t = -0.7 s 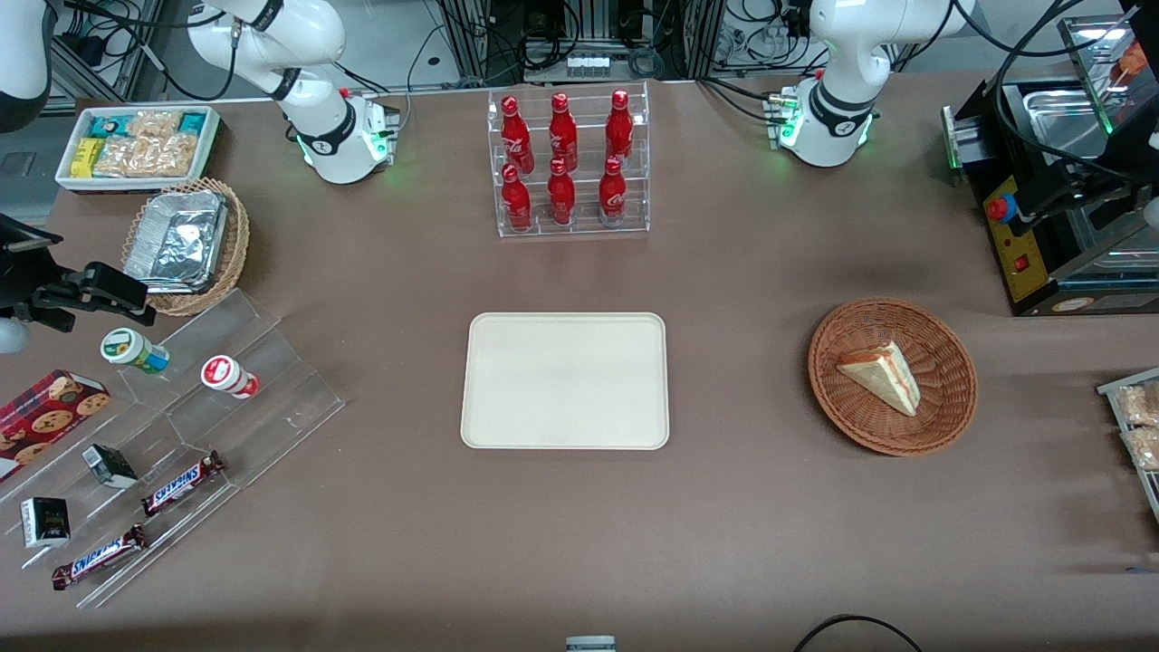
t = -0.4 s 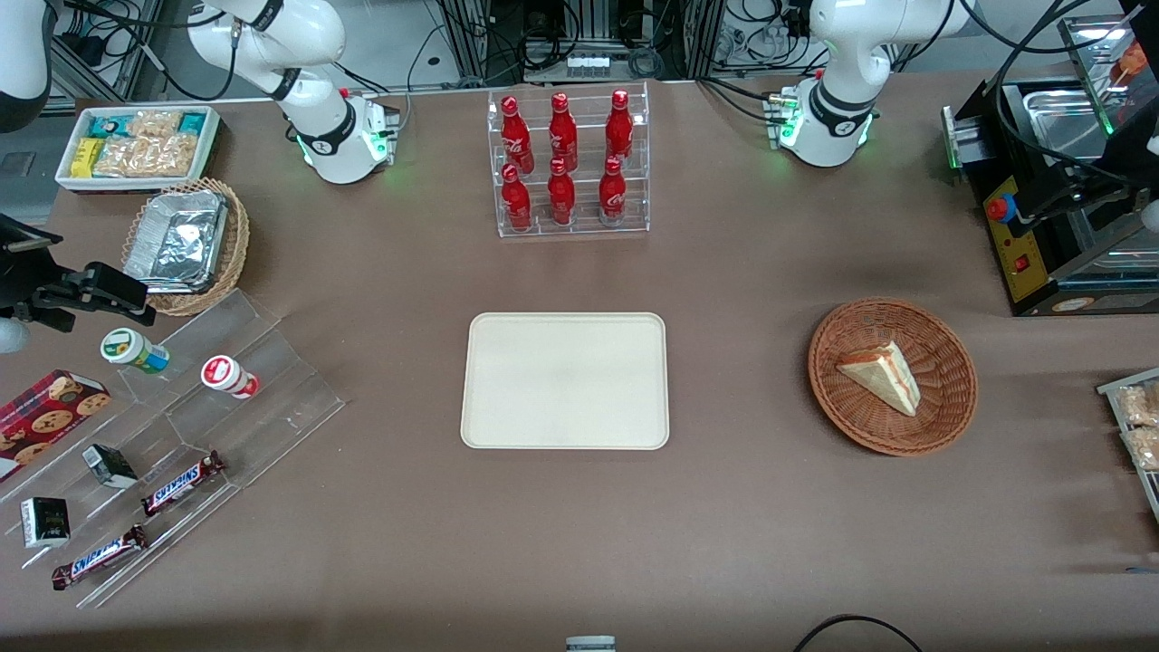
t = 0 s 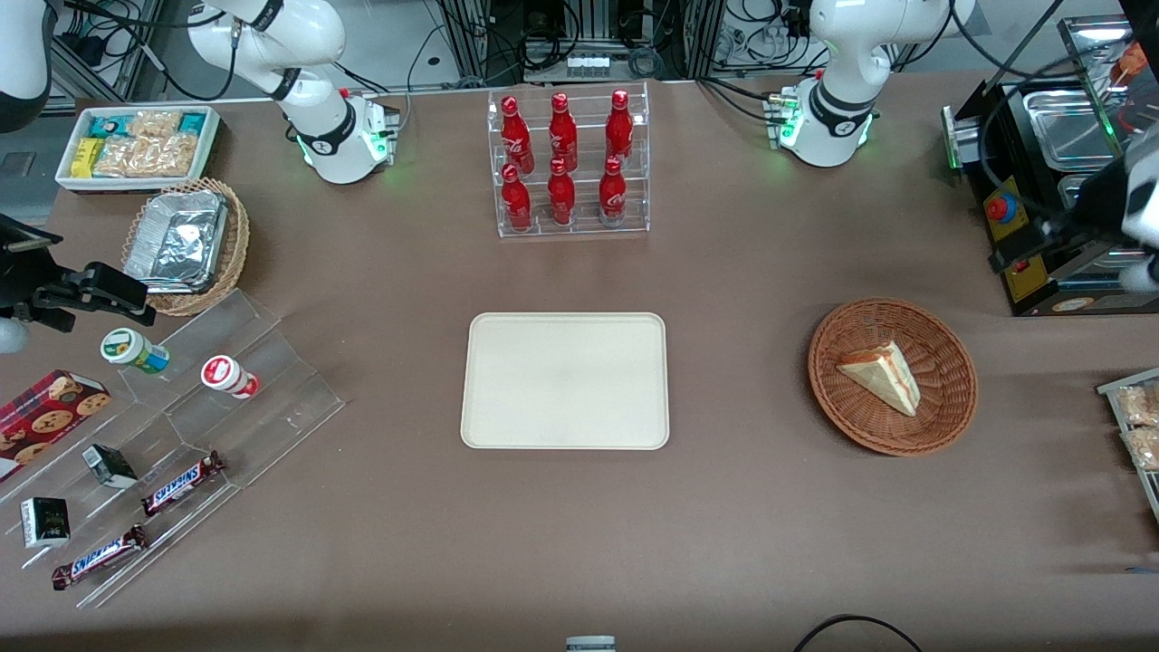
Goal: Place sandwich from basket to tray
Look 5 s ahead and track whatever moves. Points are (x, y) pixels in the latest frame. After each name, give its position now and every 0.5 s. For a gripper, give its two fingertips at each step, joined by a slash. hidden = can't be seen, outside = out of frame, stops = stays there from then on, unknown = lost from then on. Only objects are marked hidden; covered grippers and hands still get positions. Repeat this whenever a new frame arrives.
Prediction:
triangular sandwich: (882, 375) (882, 375) (882, 375) (882, 375) (882, 375) (882, 375) (899, 365) (897, 351) (794, 350) (680, 374) (627, 388)
gripper: (995, 265)/(1059, 246) (964, 333)/(1006, 295) (924, 372)/(947, 330) (885, 383)/(910, 344) (880, 376)/(905, 338) (875, 375)/(897, 340) (886, 368)/(894, 356) (907, 327)/(913, 320) (784, 315)/(793, 310) (670, 348)/(678, 346) (624, 362)/(631, 361)

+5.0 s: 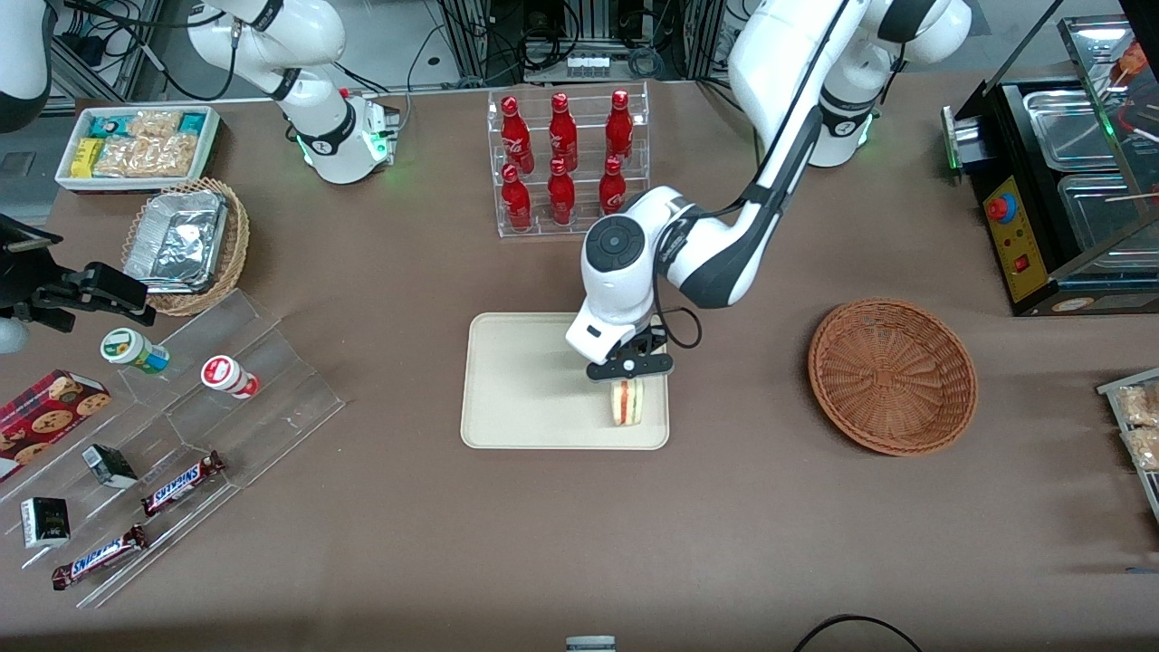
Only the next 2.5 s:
gripper: (624, 362)/(632, 360) (624, 366)/(633, 365) (604, 367)/(645, 363) (642, 355)/(698, 334) (753, 325)/(815, 295) (879, 282)/(950, 260)

